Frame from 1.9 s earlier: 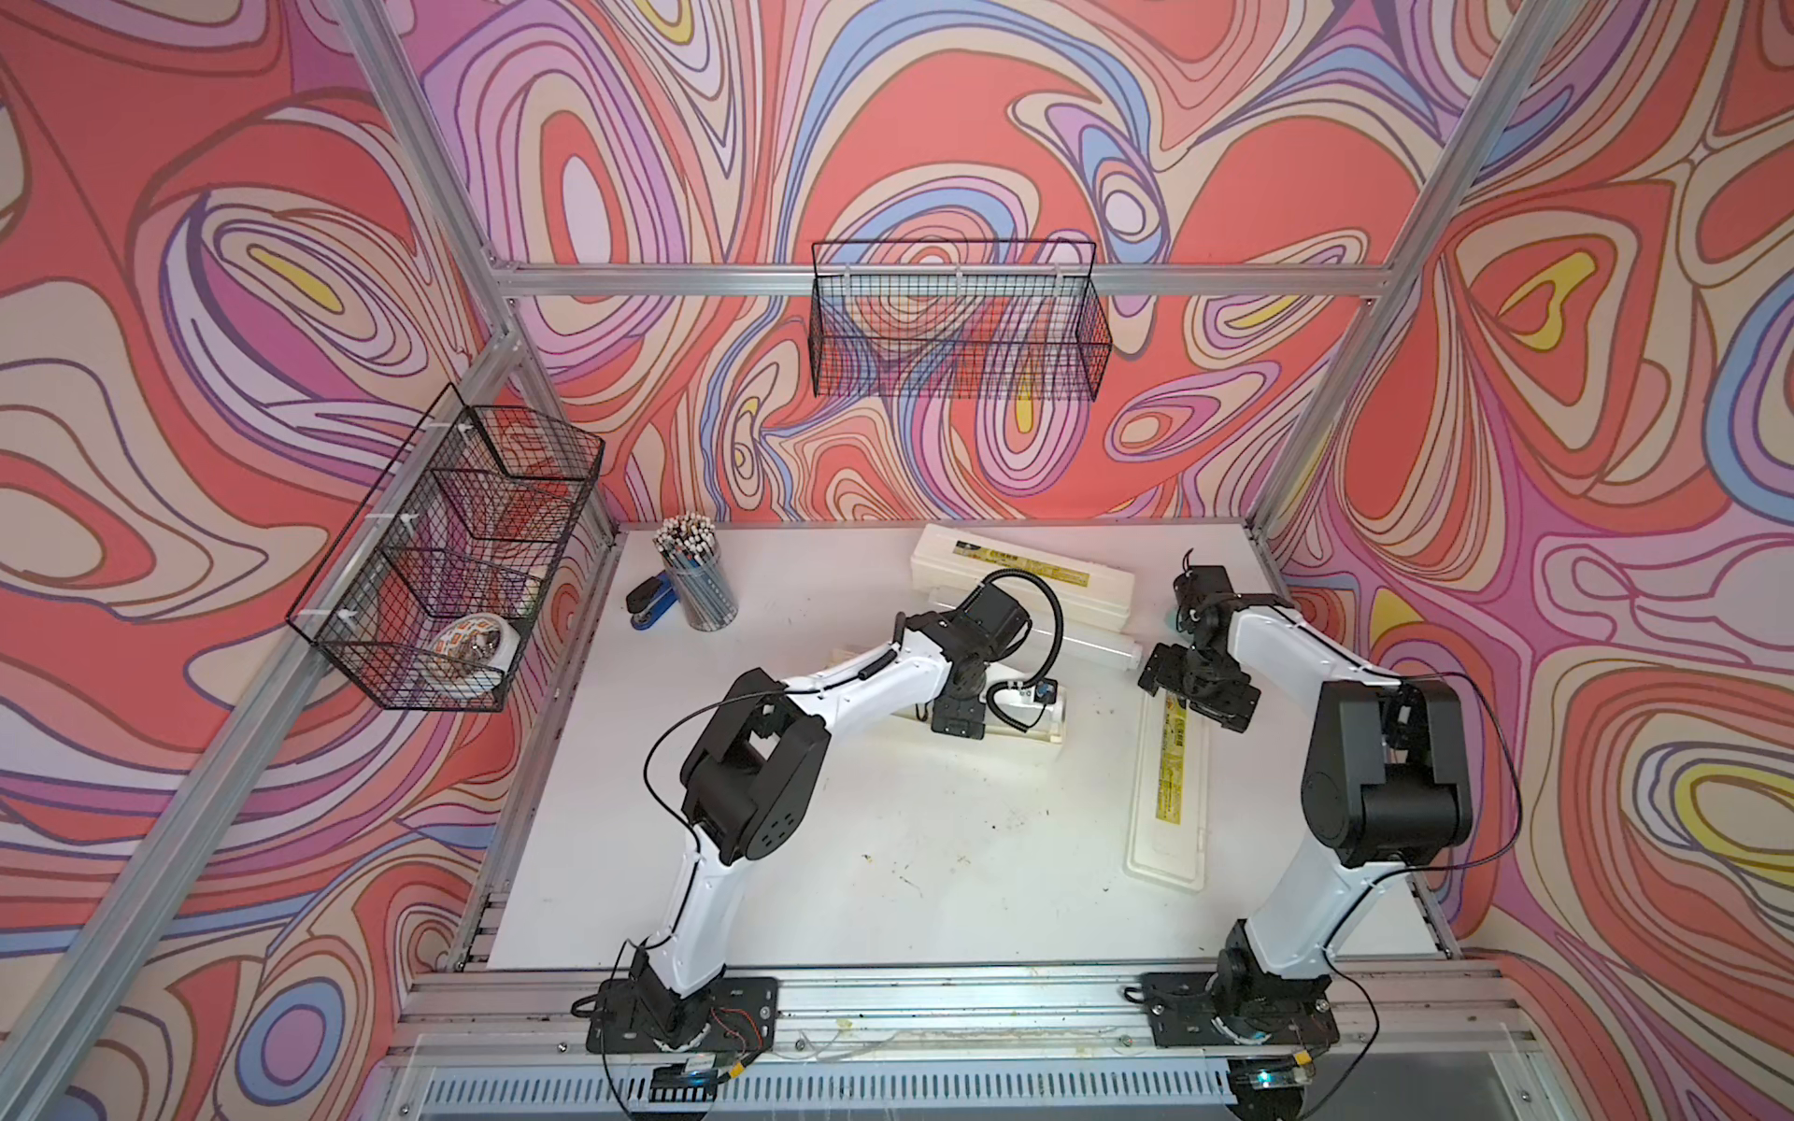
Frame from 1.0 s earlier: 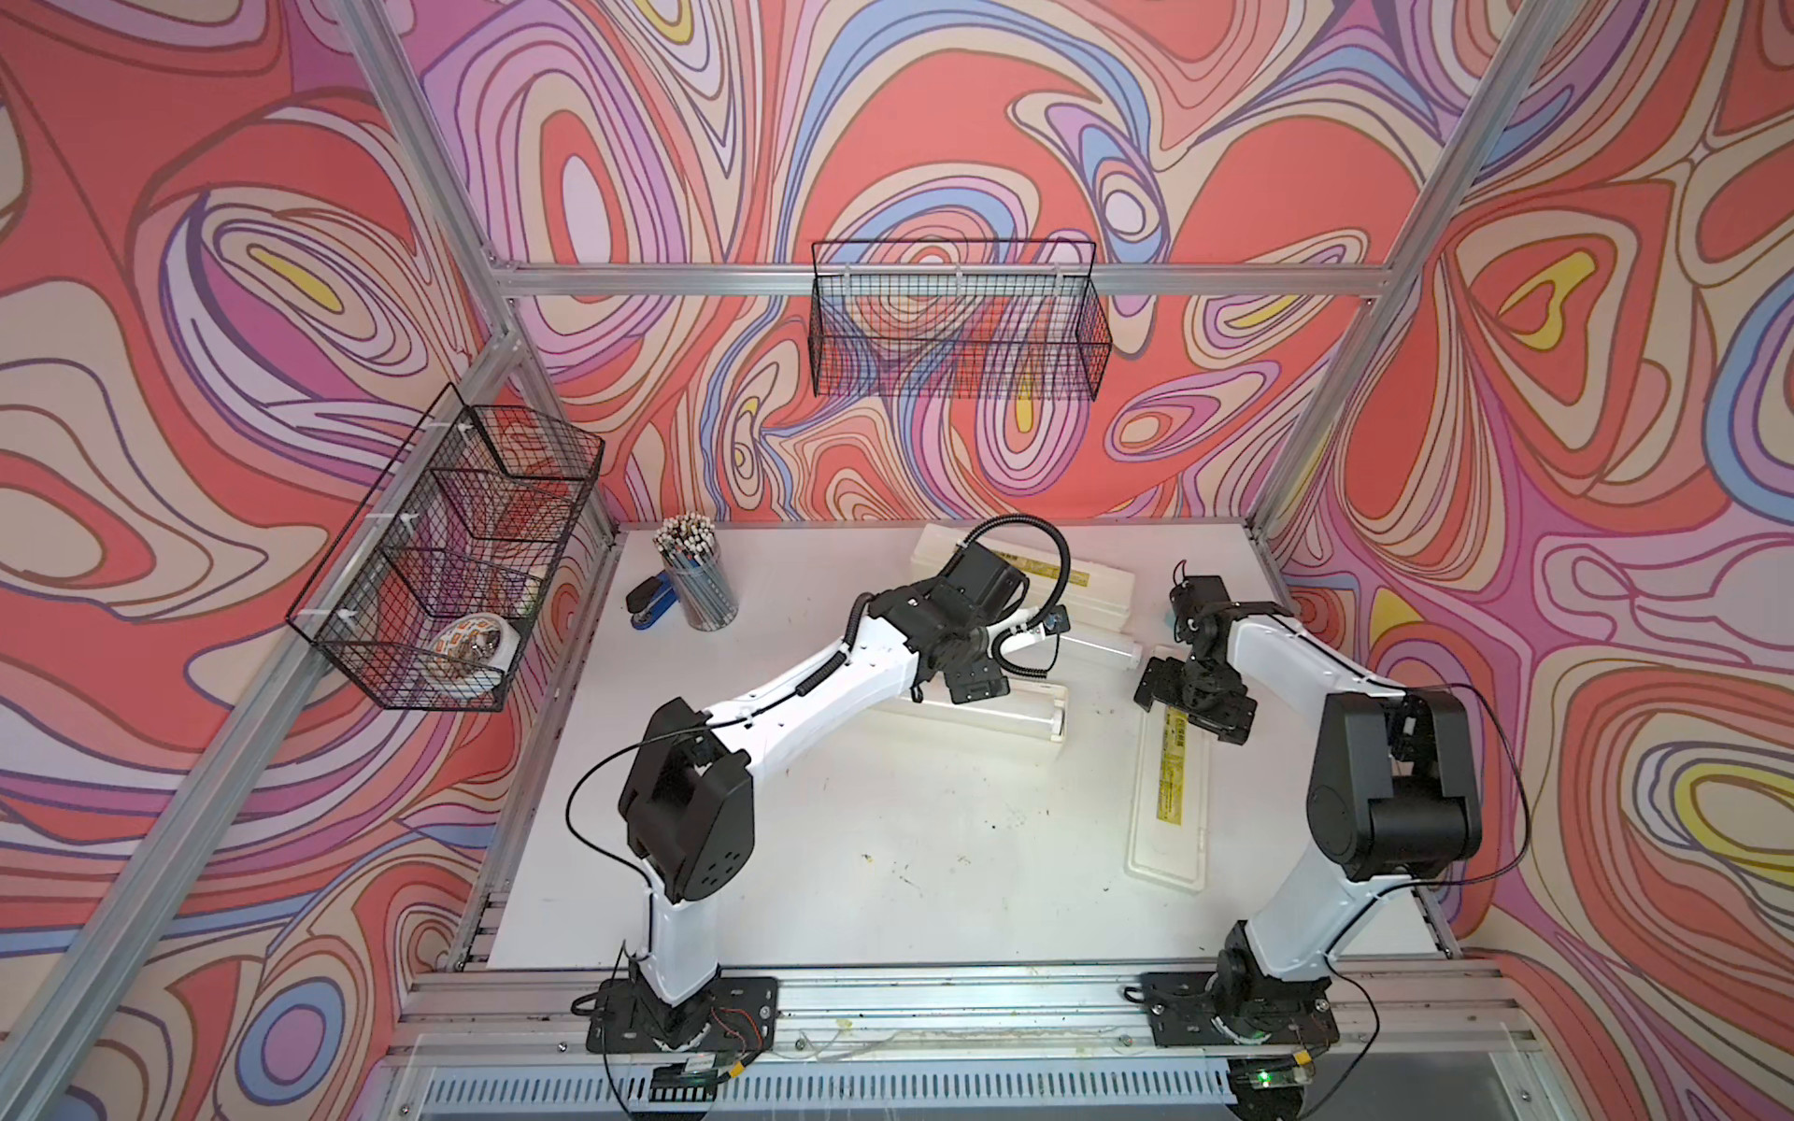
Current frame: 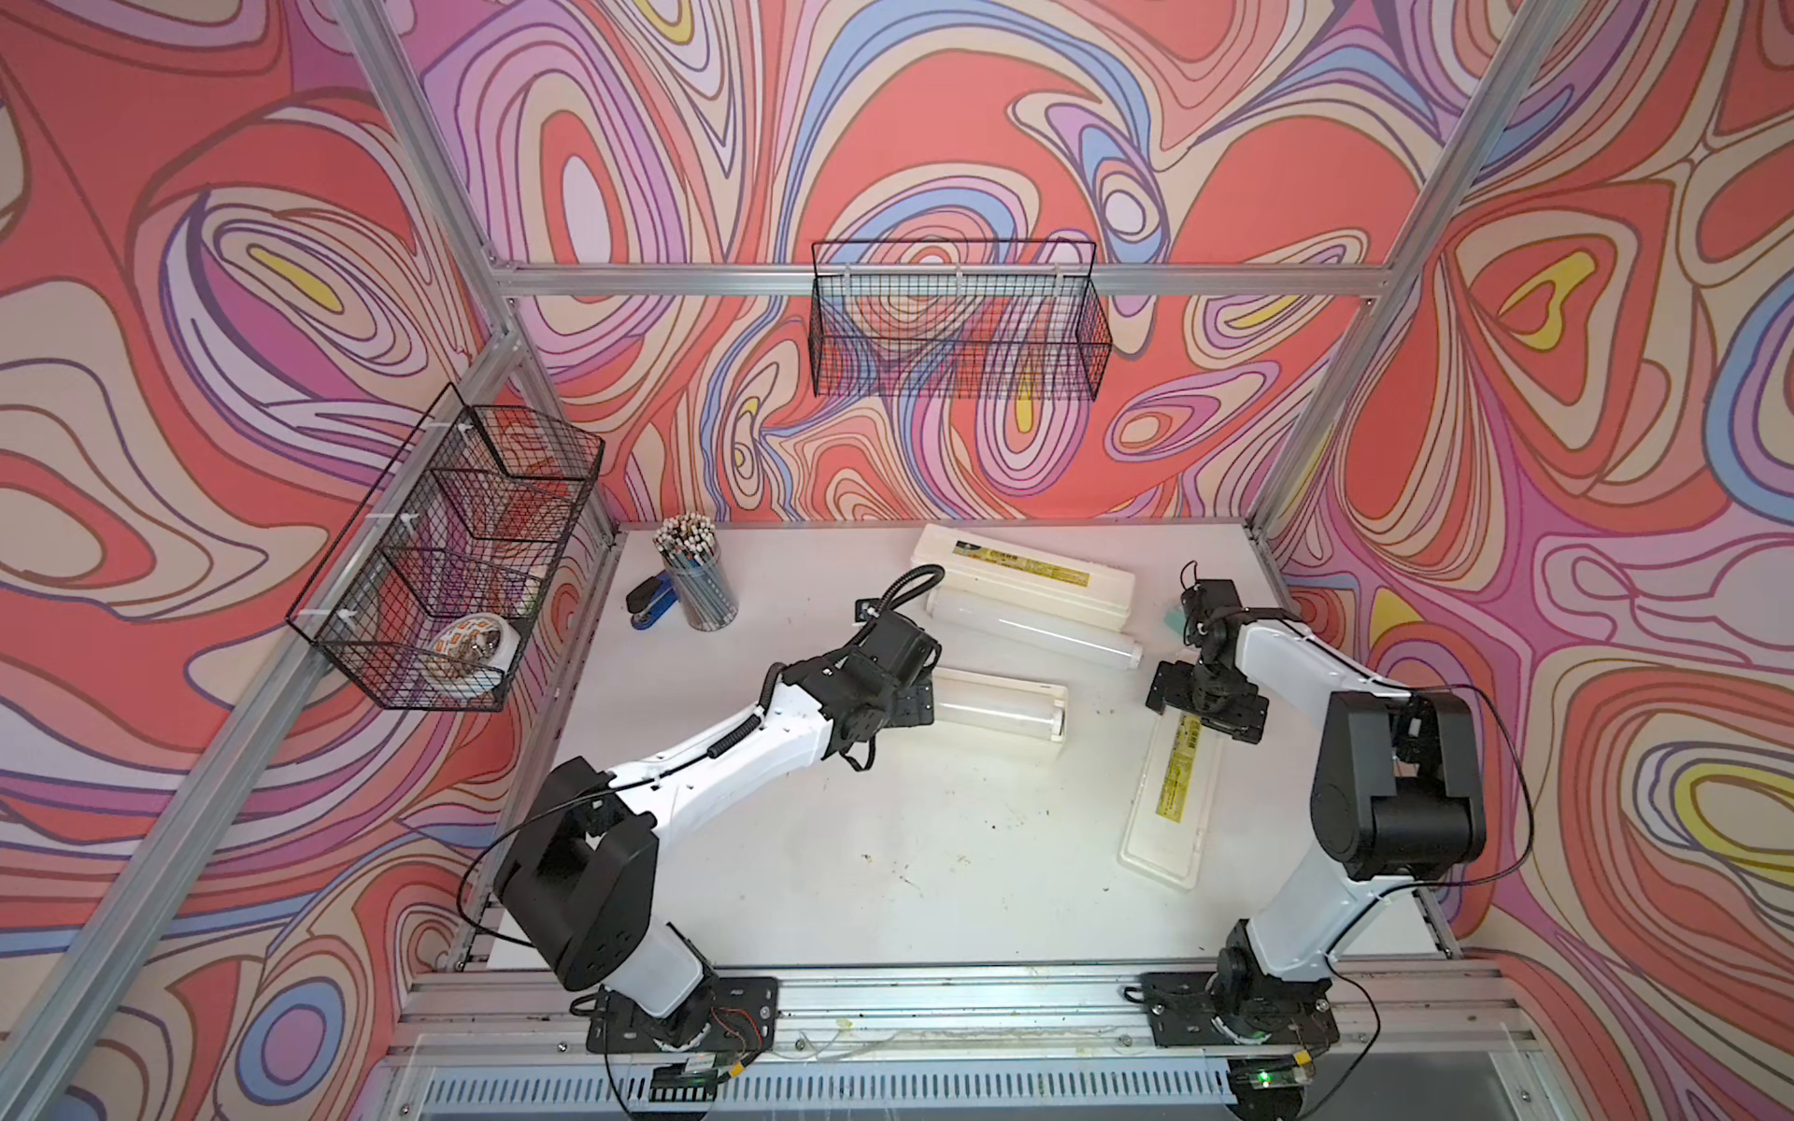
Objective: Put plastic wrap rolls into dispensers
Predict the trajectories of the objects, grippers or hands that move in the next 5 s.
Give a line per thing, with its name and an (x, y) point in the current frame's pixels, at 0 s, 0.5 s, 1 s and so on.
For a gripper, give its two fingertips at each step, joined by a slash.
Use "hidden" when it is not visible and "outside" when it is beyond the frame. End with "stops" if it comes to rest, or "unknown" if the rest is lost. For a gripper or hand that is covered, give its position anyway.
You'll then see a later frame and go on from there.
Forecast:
cream dispenser lid with yellow label: (1180, 768) (1183, 768) (1186, 768) (1191, 768) (1191, 768) (1185, 740) (1148, 714) (1089, 690) (1060, 674) (1074, 671) (1081, 676)
robot's left gripper: (851, 693)/(917, 689) (855, 724)/(903, 703) (874, 700)/(893, 692) (857, 685)/(890, 677) (847, 690)/(911, 677) (840, 691)/(903, 672) (808, 693)/(854, 671) (831, 682)/(884, 660) (864, 663)/(895, 651) (881, 658)/(890, 656) (902, 646)/(904, 647)
robot's right gripper: (1163, 711)/(1233, 736) (1164, 720)/(1233, 743) (1170, 721)/(1239, 743) (1202, 702)/(1272, 735) (1176, 718)/(1240, 752) (1177, 712)/(1225, 736) (1088, 599)/(1136, 606) (1023, 612)/(1067, 610) (1009, 640)/(1052, 638) (1027, 631)/(1074, 628) (1036, 636)/(1085, 634)

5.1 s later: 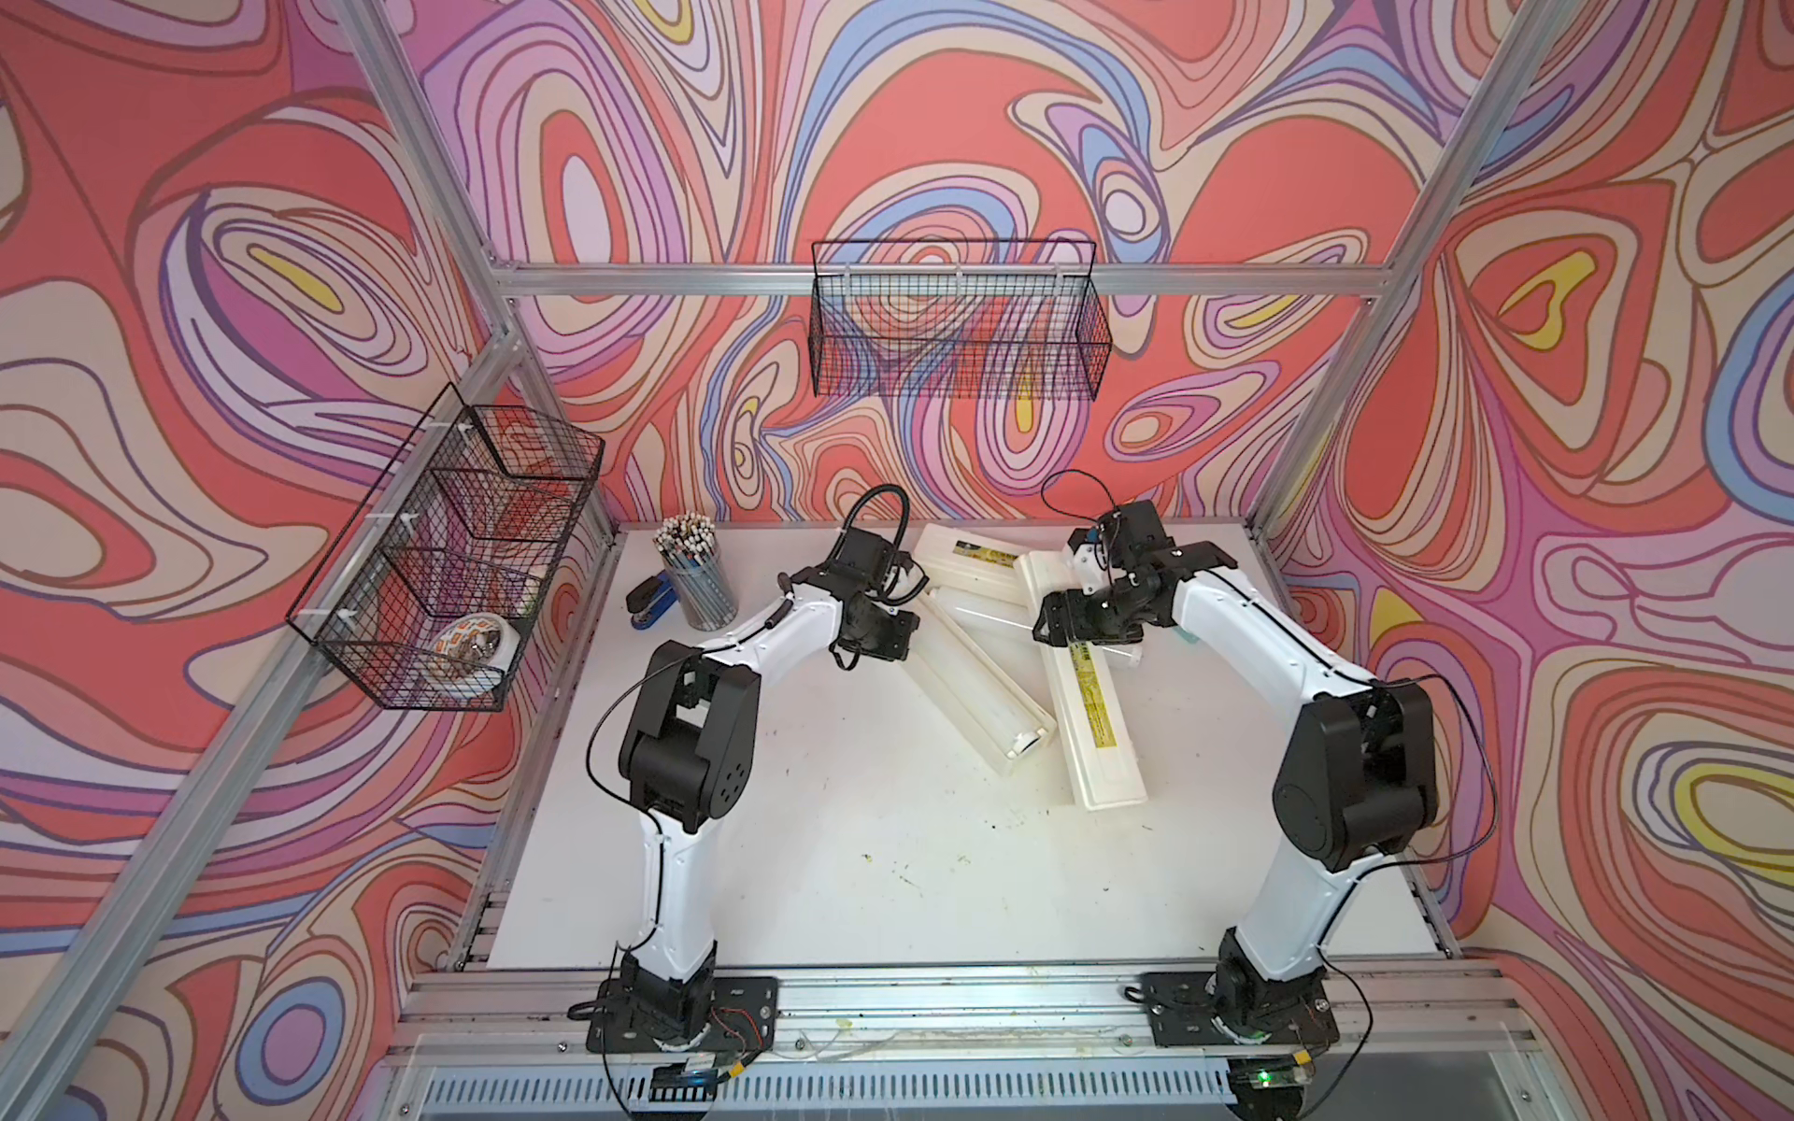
cream dispenser base tray: (975, 684) (979, 683) (981, 681) (977, 669) (975, 661) (972, 669) (966, 681) (958, 712) (950, 729) stops
cream dispenser lid with yellow label: (1082, 678) (1079, 691) (1074, 712) (1103, 701) (1128, 699) (1127, 689) (1122, 685) (1083, 674) (1024, 685) (966, 707) (949, 717)
robot's left gripper: (906, 648)/(908, 648) (931, 661)/(939, 664) (914, 702)/(958, 694) (933, 669)/(997, 647) (947, 679)/(1009, 656) (949, 679)/(1002, 667) (942, 694)/(993, 694) (917, 747)/(979, 752) (862, 678)/(933, 678) (808, 706)/(878, 702) (835, 742)/(897, 740)
robot's right gripper: (1037, 635)/(1086, 633) (1027, 650)/(1075, 651) (1028, 668)/(1074, 671) (1070, 640)/(1123, 644) (1091, 647)/(1145, 656) (1096, 641)/(1150, 650) (1097, 632)/(1152, 646) (1047, 615)/(1104, 625) (1010, 615)/(1071, 627) (937, 647)/(998, 656) (927, 651)/(987, 659)

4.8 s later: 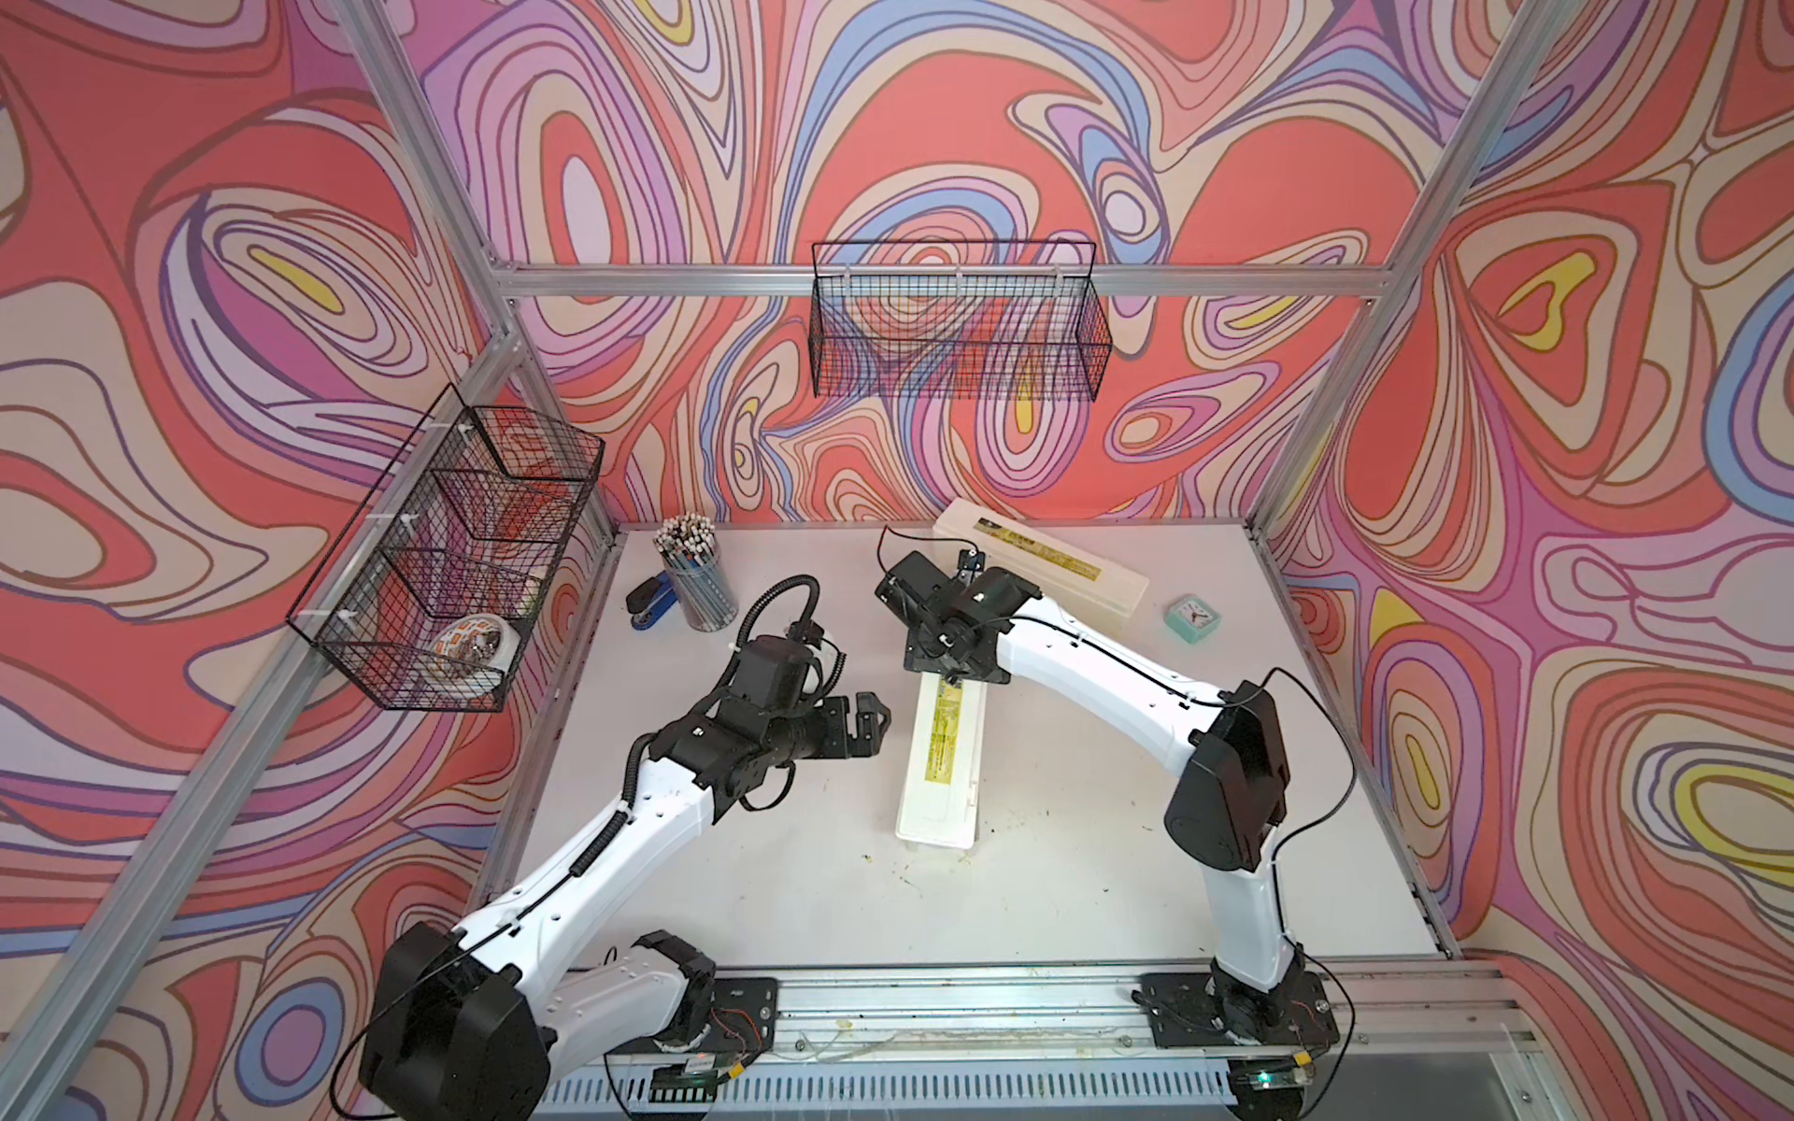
cream dispenser base tray: (945, 734) (947, 734) (947, 730) (951, 724) (954, 717) (959, 709) (961, 702) (964, 696) (967, 691) stops
cream dispenser lid with yellow label: (947, 717) (950, 717) (950, 715) (954, 713) (957, 704) (959, 695) (961, 690) (964, 685) (967, 679) stops
robot's left gripper: (822, 717)/(888, 715) (845, 751)/(904, 750) (857, 761)/(913, 760) (870, 778)/(924, 779) (880, 791)/(935, 797) (884, 791)/(941, 801) (886, 784)/(943, 795) (892, 778)/(948, 791) (909, 767)/(963, 781) (919, 760)/(972, 773) (929, 754)/(981, 766)
robot's right gripper: (929, 647)/(990, 656) (931, 652)/(990, 658) (926, 648)/(986, 651) (931, 646)/(990, 650) (934, 644)/(993, 648) (931, 634)/(989, 636) (930, 633)/(987, 633) (935, 627)/(992, 627) (938, 626)/(994, 626) (937, 621)/(1001, 620) (937, 605)/(1002, 607)

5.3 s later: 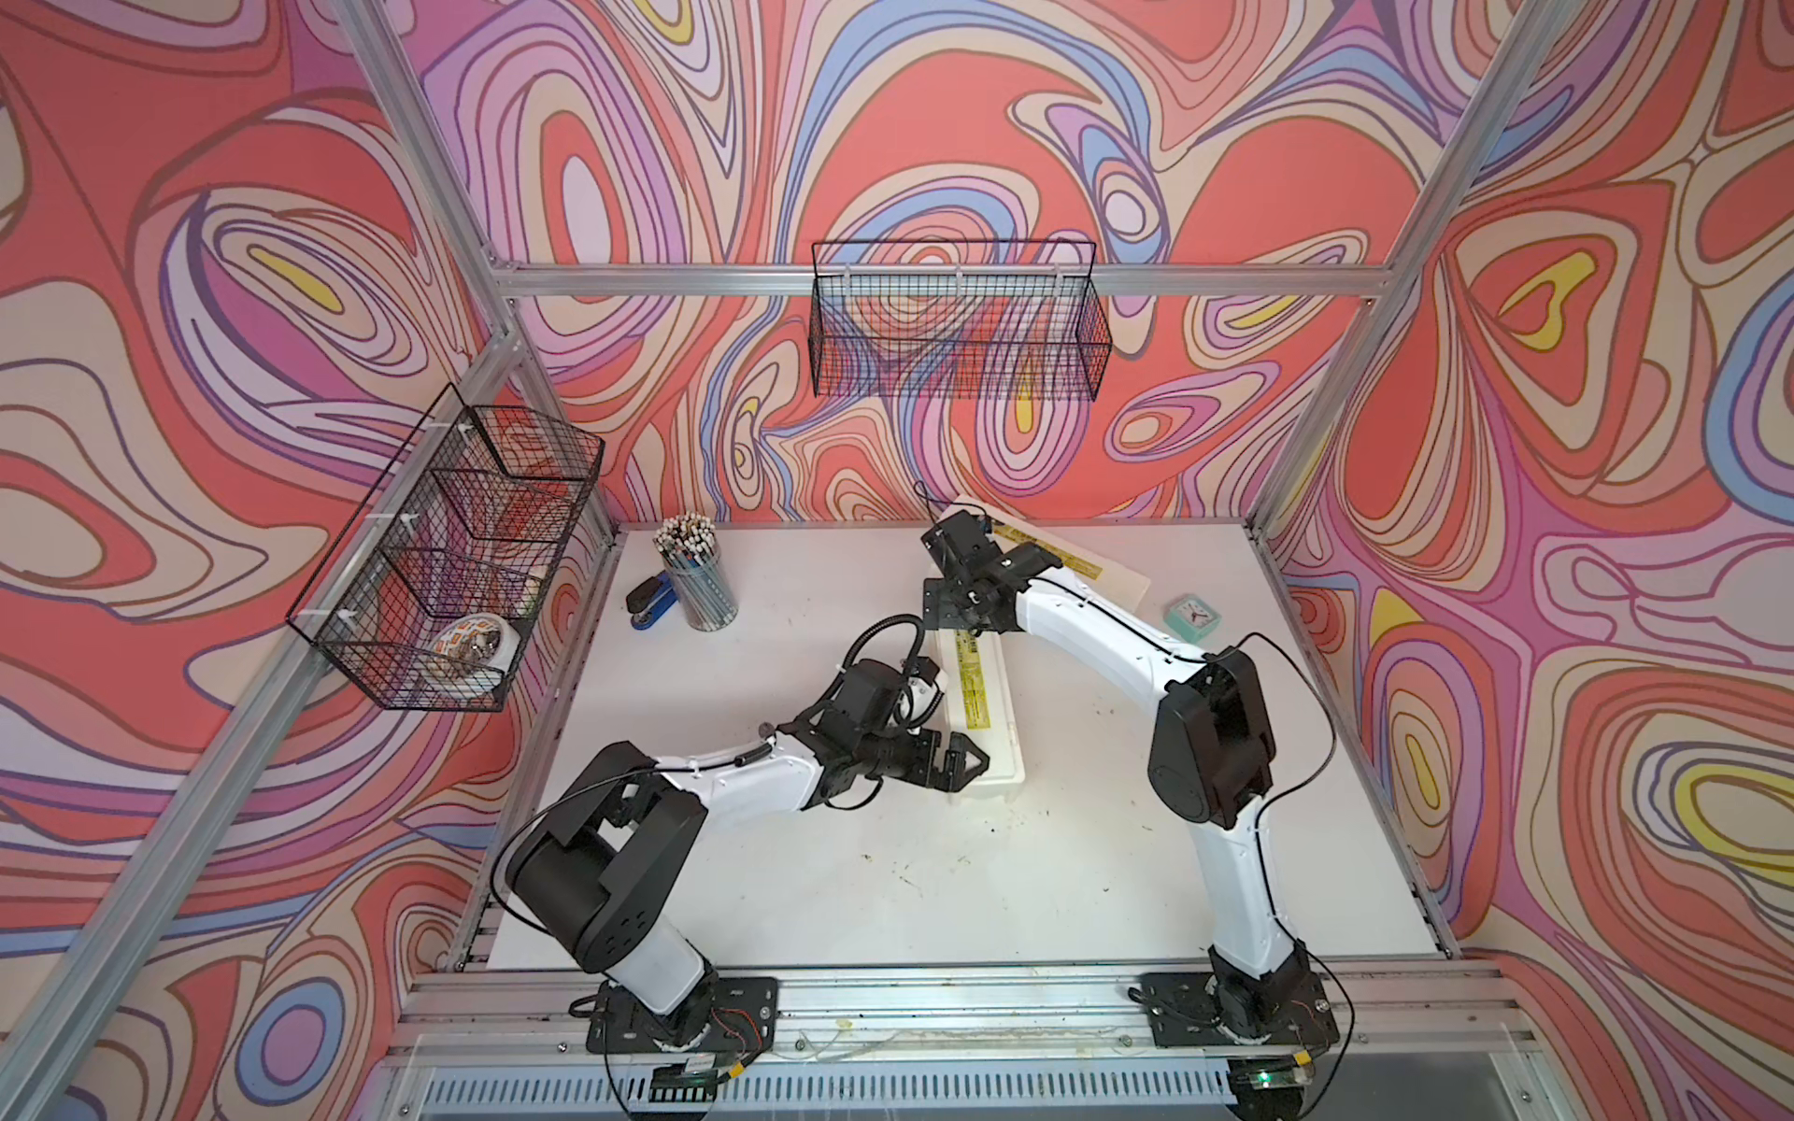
robot's left gripper: (933, 752)/(984, 764) (936, 753)/(987, 761) (943, 756)/(991, 758) (942, 761)/(988, 758) (939, 754)/(977, 748) (950, 744)/(973, 740) (942, 734)/(974, 730) (944, 739)/(976, 735) (937, 737)/(971, 732) (931, 737)/(968, 732) (892, 698)/(941, 696)
robot's right gripper: (940, 606)/(1006, 608) (983, 665)/(1035, 672) (979, 708)/(1017, 718) (984, 711)/(1007, 722) (985, 710)/(1007, 721) (990, 711)/(1012, 721) (994, 712)/(1016, 723) (1003, 757)/(1022, 766) (989, 752)/(1012, 763) (983, 728)/(1013, 739) (983, 646)/(1018, 656)

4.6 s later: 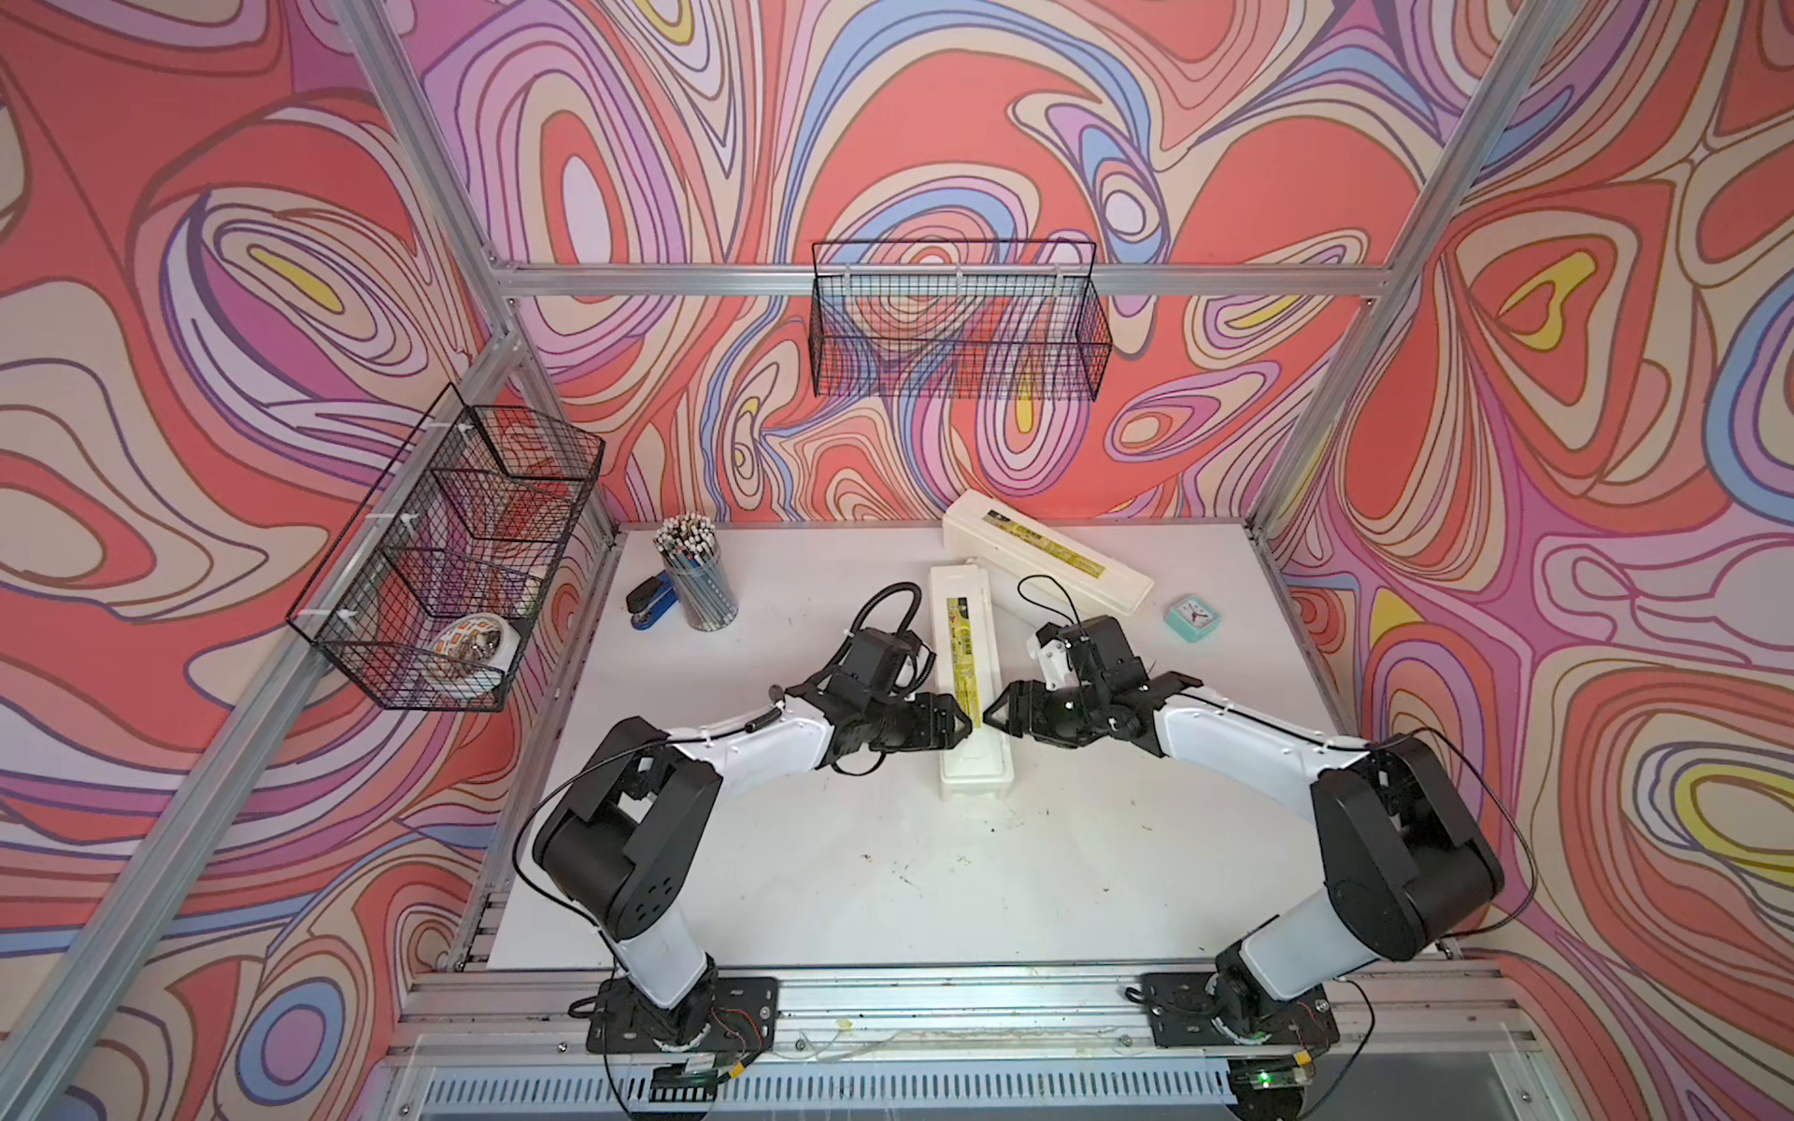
cream dispenser base tray: (970, 678) (970, 678) (964, 694) (956, 713) stops
cream dispenser lid with yellow label: (970, 670) (970, 670) (964, 686) (956, 707) stops
robot's left gripper: (926, 732)/(968, 729) (886, 674)/(934, 669) (909, 623)/(950, 615) (912, 632)/(949, 621) (896, 662)/(932, 649) (899, 652)/(935, 639) (894, 649)/(928, 633) (899, 629)/(915, 620) (888, 637)/(925, 623) (834, 628)/(882, 608) (811, 674)/(857, 655)
robot's right gripper: (985, 716)/(1020, 725) (973, 633)/(1008, 643) (959, 594)/(986, 607) (952, 604)/(969, 614) (929, 640)/(950, 650) (932, 628)/(949, 636) (933, 634)/(948, 642) (932, 632)/(959, 641) (953, 632)/(991, 641) (899, 653)/(950, 653) (915, 677)/(966, 675)

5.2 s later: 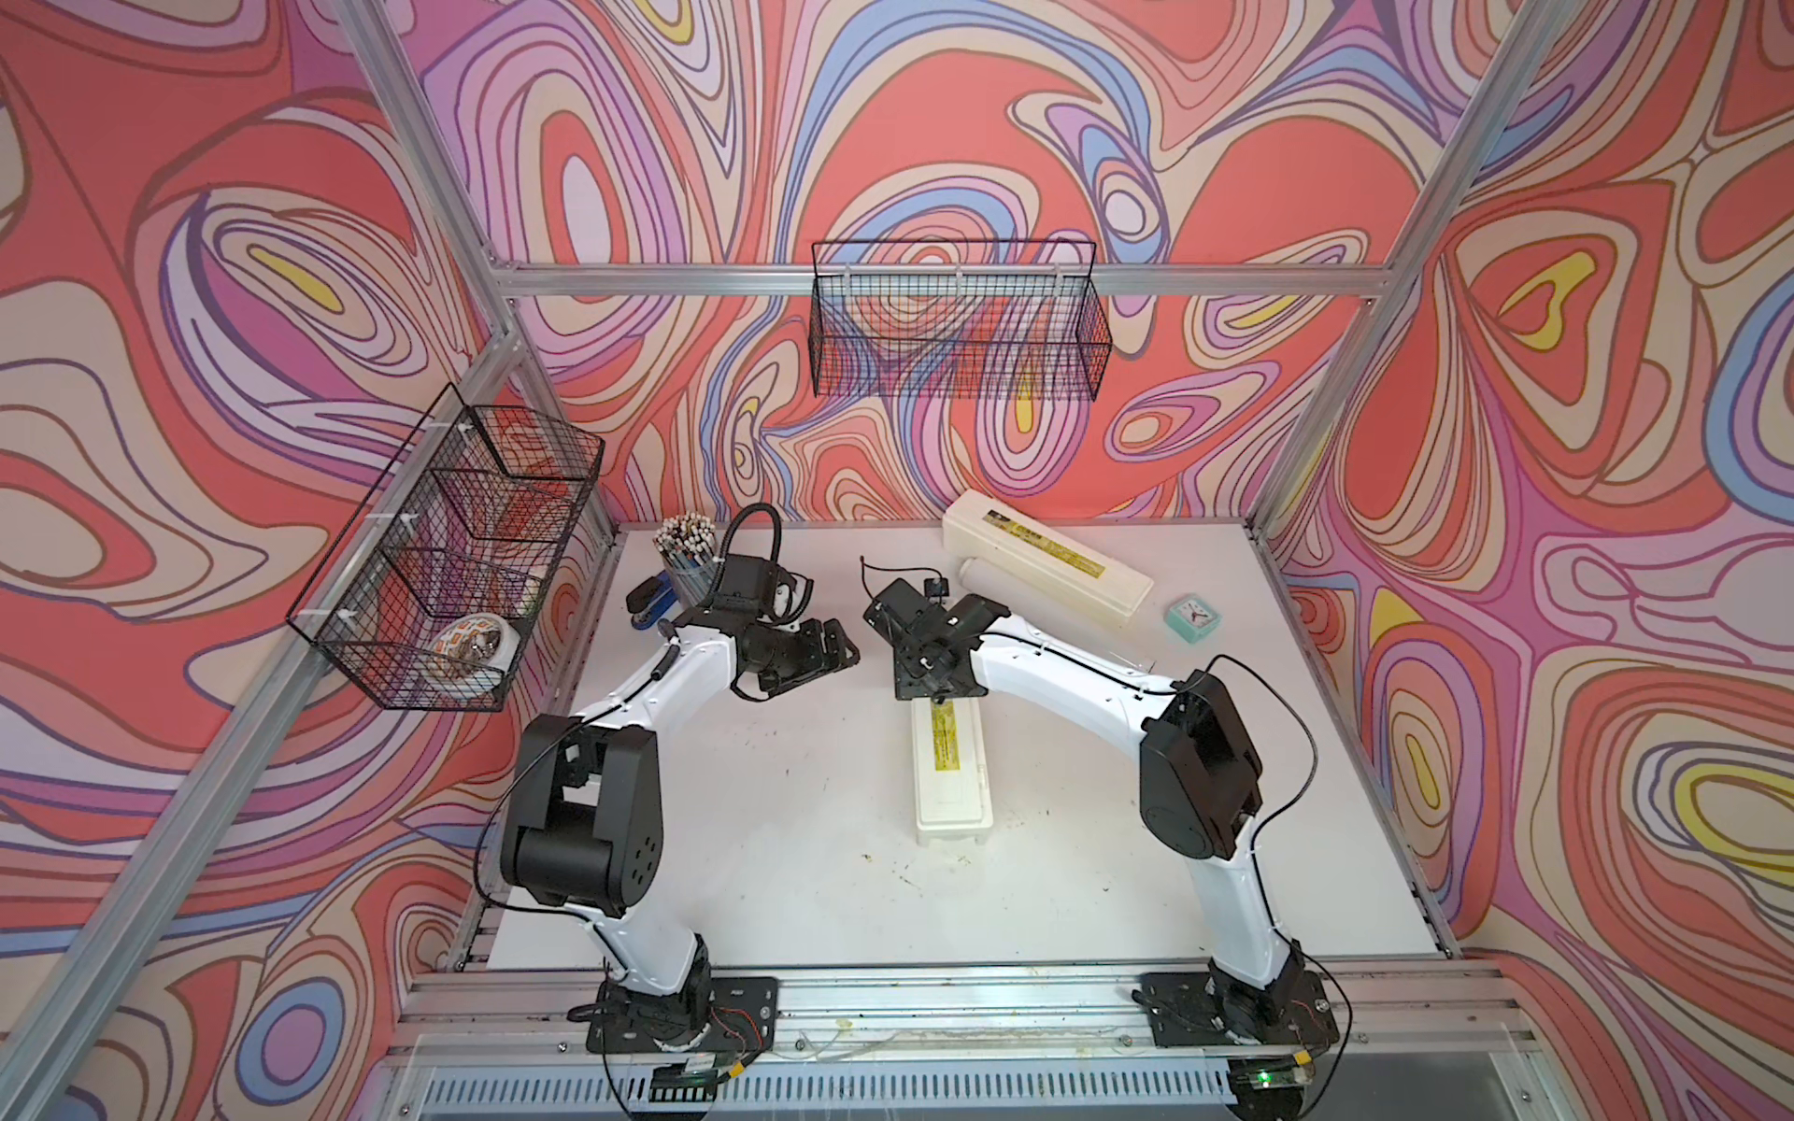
cream dispenser base tray: (947, 717) (947, 717) (950, 717) (961, 717) (973, 717) (981, 717) (981, 717) (981, 717) (970, 717) (884, 711) (799, 687)
cream dispenser lid with yellow label: (947, 712) (947, 712) (950, 712) (961, 712) (978, 706) (992, 701) (1009, 701) (1033, 703) (1024, 705) (945, 710) (855, 681)
robot's left gripper: (813, 674)/(858, 656) (836, 682)/(883, 668) (848, 682)/(890, 672) (903, 672)/(923, 670) (919, 668)/(937, 665) (939, 664)/(957, 662) (976, 652)/(994, 650) (953, 661)/(990, 661) (902, 701)/(946, 701) (826, 659)/(872, 653) (796, 645)/(843, 639)
robot's right gripper: (914, 677)/(965, 675) (913, 682)/(968, 681) (917, 679)/(968, 681) (924, 679)/(973, 682) (936, 675)/(982, 680) (941, 678)/(996, 681) (979, 631)/(1039, 634) (1045, 636)/(1107, 646) (1006, 694)/(1051, 712) (904, 717)/(936, 733) (833, 675)/(880, 687)

